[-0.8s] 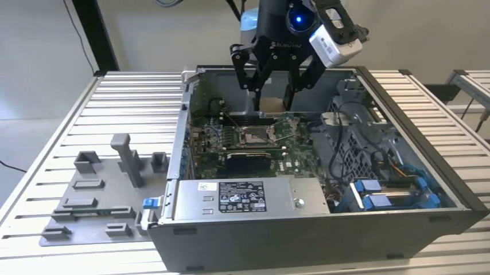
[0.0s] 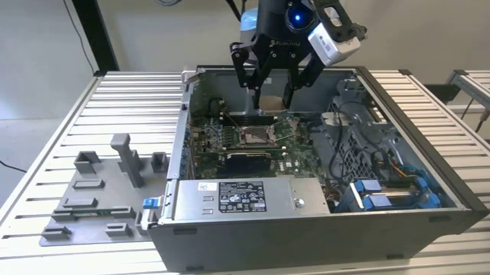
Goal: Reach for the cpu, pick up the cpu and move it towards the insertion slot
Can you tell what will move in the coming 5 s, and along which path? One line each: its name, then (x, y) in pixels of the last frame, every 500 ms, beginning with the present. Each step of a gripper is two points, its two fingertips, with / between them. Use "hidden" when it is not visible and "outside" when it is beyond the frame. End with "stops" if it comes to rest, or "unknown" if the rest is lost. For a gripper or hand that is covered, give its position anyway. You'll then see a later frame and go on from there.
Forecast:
square CPU chip: (272, 104) (271, 100) (269, 96) (268, 91) (266, 86) (266, 83) (266, 80) (265, 76) (265, 73) stops
gripper: (274, 105)/(274, 105) (273, 101)/(273, 101) (271, 97)/(271, 97) (270, 92)/(270, 92) (268, 86)/(268, 86) (268, 82)/(268, 82) (267, 79)/(267, 79) (267, 77)/(267, 77) (268, 75)/(268, 75) stops

